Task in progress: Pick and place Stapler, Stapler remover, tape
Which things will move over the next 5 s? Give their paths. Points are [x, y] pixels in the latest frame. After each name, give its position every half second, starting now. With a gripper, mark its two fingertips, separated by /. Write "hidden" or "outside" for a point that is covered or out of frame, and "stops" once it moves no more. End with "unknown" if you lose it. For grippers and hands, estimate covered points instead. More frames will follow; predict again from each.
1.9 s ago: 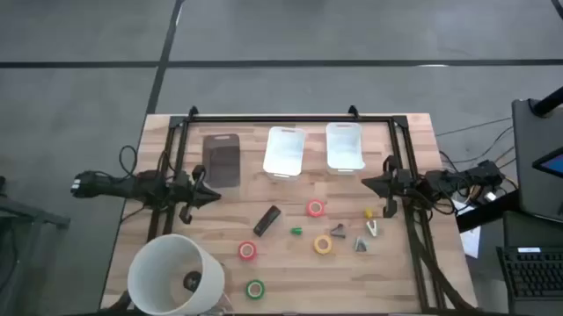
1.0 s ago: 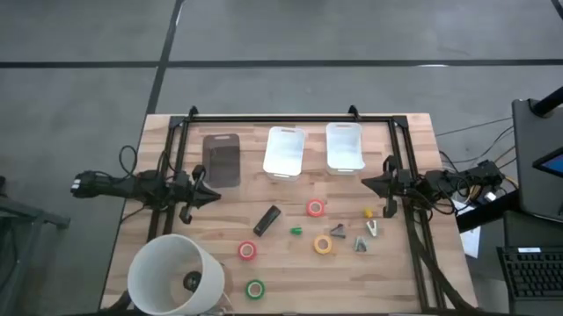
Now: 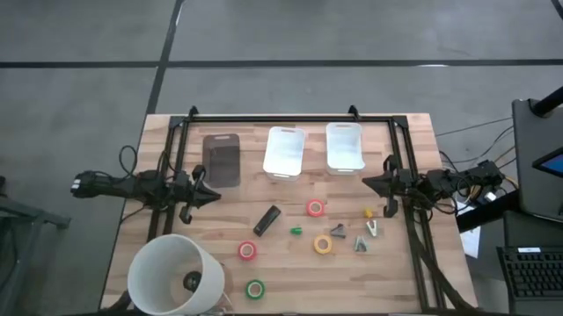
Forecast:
red tape roll: [316, 208] [316, 208] [316, 208] [316, 208] [316, 208] [316, 208] [316, 202] [321, 187] [328, 168] [336, 149] [338, 143]
robot's right gripper: [362, 180]/[362, 180] [365, 180]/[364, 180] [335, 198]/[335, 194] [314, 216]/[314, 206] [313, 216]/[313, 208] [314, 218]/[314, 212] [314, 216]/[314, 214] [324, 177]/[324, 175] [337, 142]/[338, 140] [336, 144]/[337, 143] [334, 147]/[336, 146]

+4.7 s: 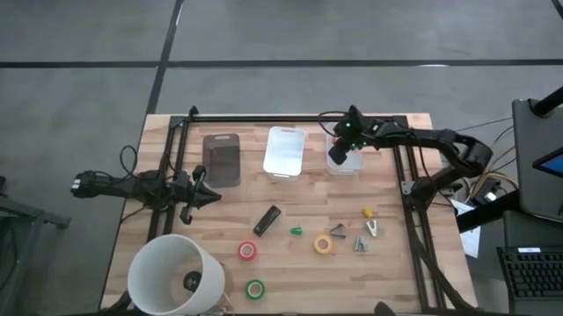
yellow tape roll: [323, 245] [323, 245] [323, 245] [323, 245] [323, 245] [323, 245] [323, 245] [323, 246] [323, 243] [325, 218] [332, 167]
robot's right gripper: [334, 145]/[335, 143] [334, 148]/[336, 145] [336, 148]/[340, 144] [335, 157]/[338, 152] [326, 207]/[326, 200] [323, 233]/[321, 226] [322, 243]/[320, 236] [320, 241]/[320, 238] [318, 240]/[317, 238] [322, 206]/[322, 204] [335, 153]/[336, 151]

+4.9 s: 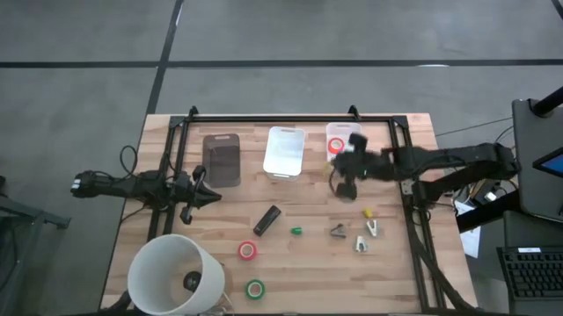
yellow tape roll: [332, 169] [335, 159] [338, 148] [340, 137] [339, 139] stops
robot's right gripper: [332, 163]/[332, 161] [345, 133]/[346, 131] [342, 136]/[343, 135] [343, 137]/[344, 135] [340, 139]/[341, 138] [340, 139]/[341, 137] [342, 138]/[347, 133] [347, 182]/[350, 176] [364, 232]/[366, 227] [369, 244]/[372, 239] [368, 247]/[370, 243]

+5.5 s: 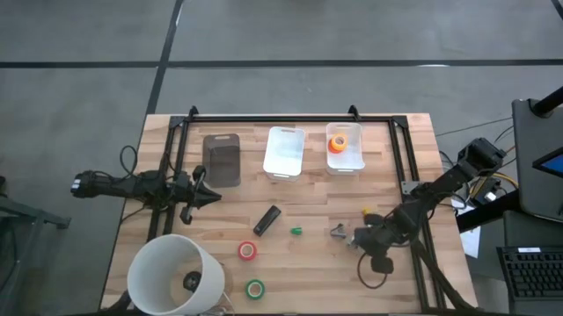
light gray staple remover: [354, 241] [354, 241] [355, 242] [355, 242] [355, 242] [355, 239] [337, 229] [304, 196] [292, 149] [288, 145] [288, 146]
robot's right gripper: [367, 254]/[366, 251] [361, 251]/[359, 245] [360, 251]/[358, 245] [361, 250]/[360, 248] [359, 247]/[359, 247] [357, 245]/[357, 245] [340, 232]/[340, 232] [305, 200]/[305, 200] [291, 156]/[291, 156] [287, 149]/[287, 149] [288, 147]/[288, 147]

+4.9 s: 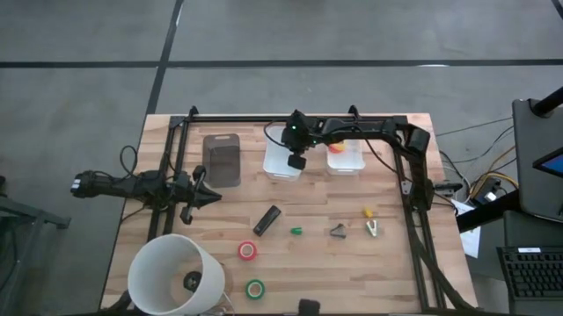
dark gray staple remover: [338, 232] [338, 232] [338, 232] [338, 232] [337, 232] [337, 232] [335, 232] [327, 229] [311, 209] [293, 167] [289, 144]
robot's right gripper: [288, 148]/[288, 148] [294, 151]/[295, 145] [326, 202]/[324, 196] [348, 234]/[346, 230] [346, 242]/[344, 237] [344, 243]/[342, 237] [340, 240]/[339, 236] [339, 239]/[339, 239] [313, 217]/[313, 217] [296, 164]/[296, 164] [291, 145]/[291, 145]

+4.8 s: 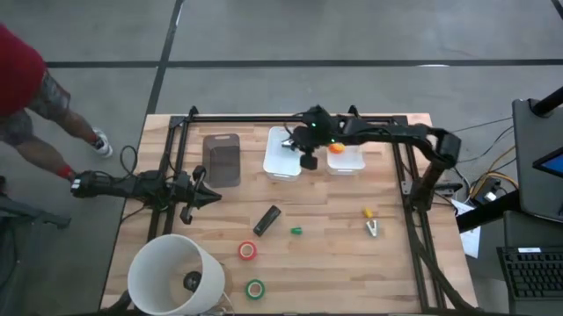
robot's right gripper: [292, 147]/[292, 147] [291, 146]/[291, 146] [292, 147]/[292, 147] [293, 149]/[294, 145] [311, 171]/[311, 166] [354, 226]/[353, 222] [371, 223]/[372, 221] [380, 222]/[382, 220] [377, 225]/[380, 221] [375, 226]/[378, 223] [376, 225]/[376, 224]

